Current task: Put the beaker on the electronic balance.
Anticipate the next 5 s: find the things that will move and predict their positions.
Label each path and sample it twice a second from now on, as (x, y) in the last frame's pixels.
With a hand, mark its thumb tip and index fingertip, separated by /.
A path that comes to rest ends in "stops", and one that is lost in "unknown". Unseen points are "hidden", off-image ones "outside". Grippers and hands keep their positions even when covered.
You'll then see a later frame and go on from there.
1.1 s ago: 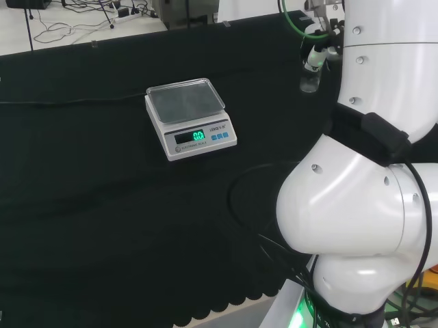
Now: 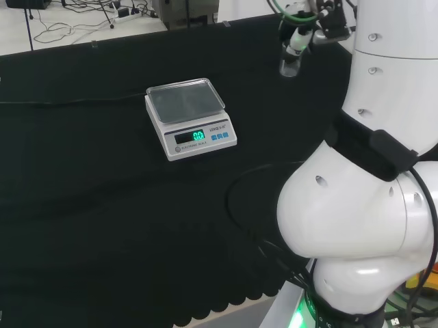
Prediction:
clear glass beaker: (291, 60) (259, 63) (234, 67) (212, 72) (199, 80) (198, 89) (198, 91) (199, 92) (201, 93) stops
robot hand: (289, 58)/(284, 40) (257, 61)/(250, 43) (233, 66)/(224, 49) (212, 71)/(201, 55) (198, 79)/(188, 64) (197, 86)/(188, 72) (197, 88)/(188, 74) (197, 90)/(189, 76) (196, 92)/(188, 77) (195, 93)/(187, 77) (193, 93)/(182, 69)

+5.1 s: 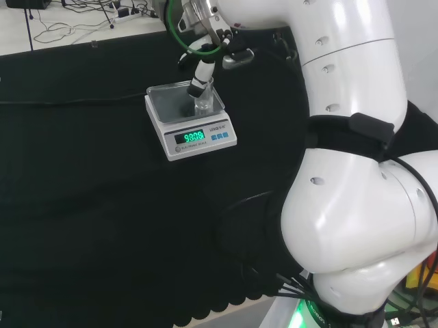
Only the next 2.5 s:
robot hand: (193, 92)/(181, 67) (197, 89)/(184, 62) (202, 85)/(186, 58) (212, 75)/(193, 46) (238, 66)/(222, 38) (256, 61)/(245, 33)

